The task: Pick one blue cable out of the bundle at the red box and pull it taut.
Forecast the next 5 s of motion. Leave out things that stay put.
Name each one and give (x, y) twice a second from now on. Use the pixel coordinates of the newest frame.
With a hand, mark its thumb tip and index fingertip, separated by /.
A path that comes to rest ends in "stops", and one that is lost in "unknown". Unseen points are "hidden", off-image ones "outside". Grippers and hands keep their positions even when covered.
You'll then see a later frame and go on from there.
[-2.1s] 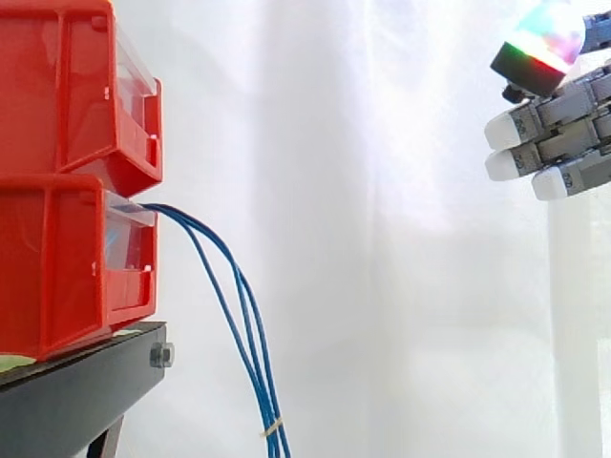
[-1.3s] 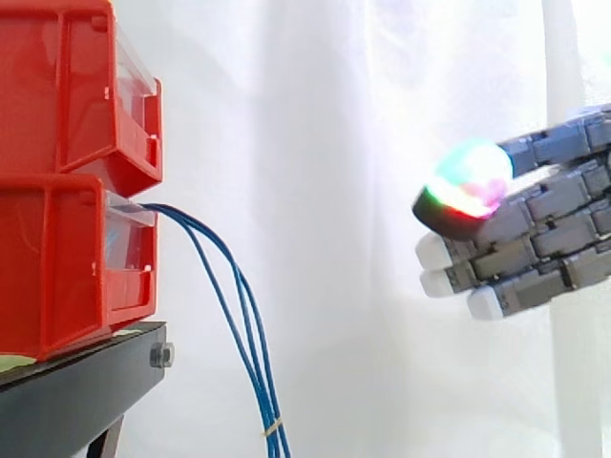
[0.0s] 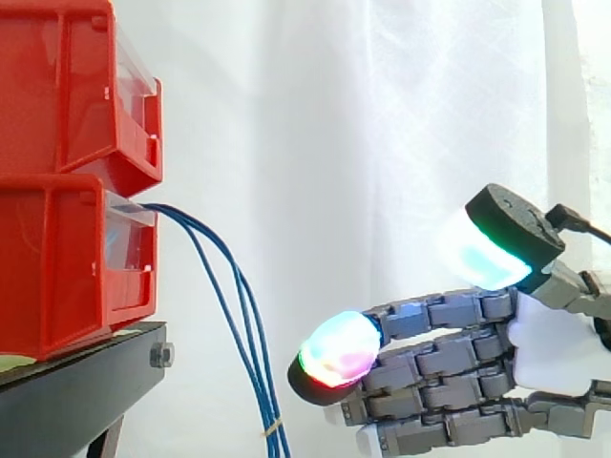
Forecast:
blue cable with beige band: (250, 294) (250, 294) (250, 294) (250, 294) (250, 294) (251, 293) (251, 290) (261, 288) (273, 284) (304, 270) (342, 250)
blue cable: (242, 296) (242, 296) (242, 296) (242, 296) (242, 296) (242, 296) (240, 296) (247, 296) (260, 292) (290, 279) (329, 260)
blue cable: (225, 307) (225, 307) (225, 307) (225, 307) (226, 307) (225, 307) (223, 307) (230, 307) (247, 304) (281, 289) (323, 267)
five-fingered robot hand: (477, 253)/(334, 355) (462, 288)/(329, 375) (438, 363)/(320, 431) (418, 406)/(307, 453) (386, 392)/(271, 440) (355, 406)/(244, 439) (326, 420)/(238, 429) (313, 427)/(244, 425) (323, 411)/(256, 413) (358, 371)/(293, 382) (406, 323)/(344, 343)

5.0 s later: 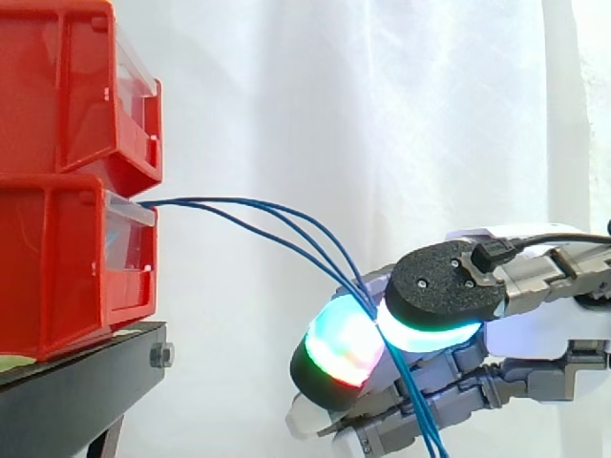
blue cable with beige band: (342, 250) (368, 240) (378, 249) (381, 251) (378, 253) (379, 250) stops
blue cable: (329, 260) (359, 244) (369, 247) (373, 253) (370, 258) (369, 256) (369, 252) (369, 250) (342, 259) (242, 291) (246, 289)
blue cable: (323, 267) (353, 249) (366, 253) (369, 258) (366, 263) (364, 258) (364, 255) (360, 257) (328, 269) (215, 301) (219, 301)
five-fingered robot hand: (406, 323)/(344, 343) (449, 317)/(370, 307) (445, 284)/(387, 310) (425, 268)/(387, 310) (429, 278)/(388, 314) (435, 281)/(390, 312) (441, 287)/(392, 310) (459, 319)/(392, 313) (463, 309)/(392, 313) (445, 289)/(394, 311) (441, 289)/(394, 311)

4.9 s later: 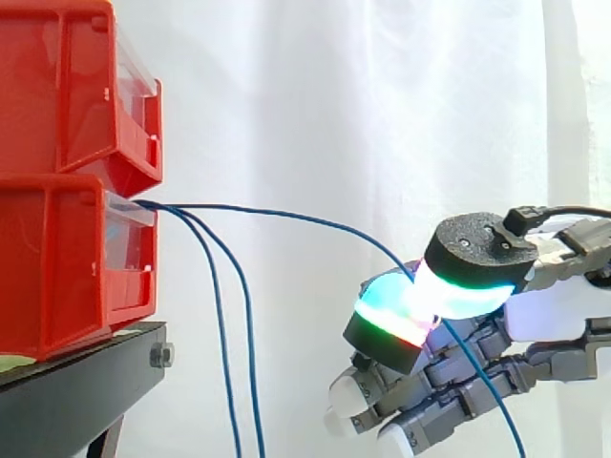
blue cable with beige band: (381, 247) (383, 248) (386, 248) (392, 249) (405, 250) (397, 214) (385, 175) (384, 164) stops
five-fingered robot hand: (442, 291)/(394, 311) (438, 282)/(394, 310) (433, 273)/(394, 309) (437, 268)/(400, 307) (449, 264)/(416, 302) (483, 226)/(451, 266) (499, 186)/(465, 227) (496, 173)/(460, 214) stops

